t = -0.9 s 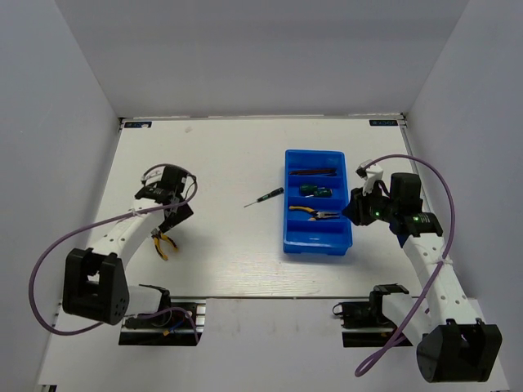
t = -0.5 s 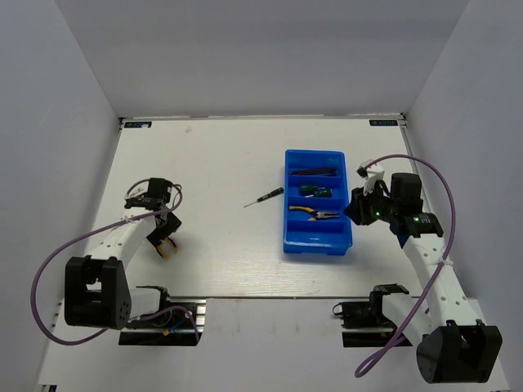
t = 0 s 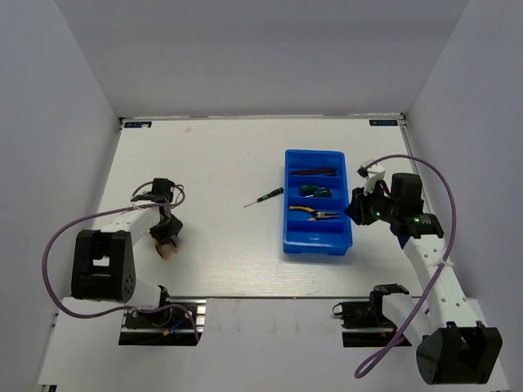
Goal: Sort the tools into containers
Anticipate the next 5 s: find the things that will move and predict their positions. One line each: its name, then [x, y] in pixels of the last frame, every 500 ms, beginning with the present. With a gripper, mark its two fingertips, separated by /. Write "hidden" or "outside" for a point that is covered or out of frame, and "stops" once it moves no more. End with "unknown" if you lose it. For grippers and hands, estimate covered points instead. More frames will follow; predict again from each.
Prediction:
yellow-handled pliers: [163, 243] [178, 229] [247, 175] [288, 162] [309, 181] [318, 206] [316, 209] [315, 210] stops
robot's left gripper: [166, 242]/[174, 235] [174, 234]/[176, 232] [235, 181]/[237, 183] [283, 174]/[285, 177] [297, 186]/[298, 189] [301, 203]/[303, 206] [309, 208]/[310, 212] [308, 208]/[309, 213] [310, 201]/[310, 201] [224, 170]/[245, 176] [147, 189]/[176, 181]
robot's right gripper: [345, 210]/[351, 207] [346, 210]/[351, 207] [347, 209]/[353, 207] [353, 206]/[359, 203] [365, 200]/[371, 198] [369, 198]/[375, 197] [370, 198]/[376, 197] [370, 198]/[376, 197] [371, 198]/[371, 198] [332, 221]/[340, 210] [261, 194]/[260, 176]

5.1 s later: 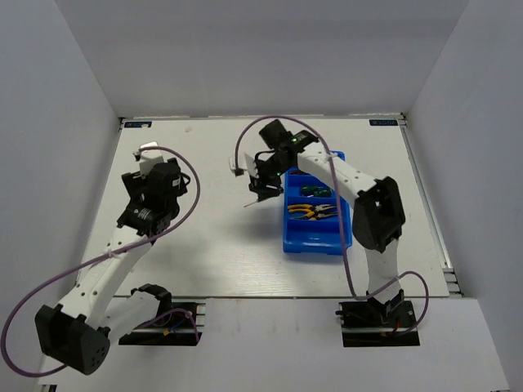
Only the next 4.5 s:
thin black and green screwdriver: [266, 197] [266, 197] [266, 197] [268, 203] [265, 205] [251, 208] [289, 200] [319, 223] [322, 235] [320, 236]
robot's left gripper: [140, 189]/[169, 180] [137, 190]/[166, 179] [137, 190]/[166, 179] [136, 189]/[165, 178] [137, 189]/[166, 178] [135, 189]/[164, 177] [139, 186]/[168, 176] [146, 185]/[175, 177] [149, 185]/[178, 178] [182, 181]/[198, 182]
robot's right gripper: [259, 198]/[256, 183] [268, 195]/[264, 183] [268, 199]/[264, 190] [271, 209]/[267, 204] [264, 208]/[263, 206] [243, 204]/[243, 202] [296, 207]/[296, 204] [320, 228]/[320, 225] [321, 237]/[322, 227] [334, 191]/[358, 180]

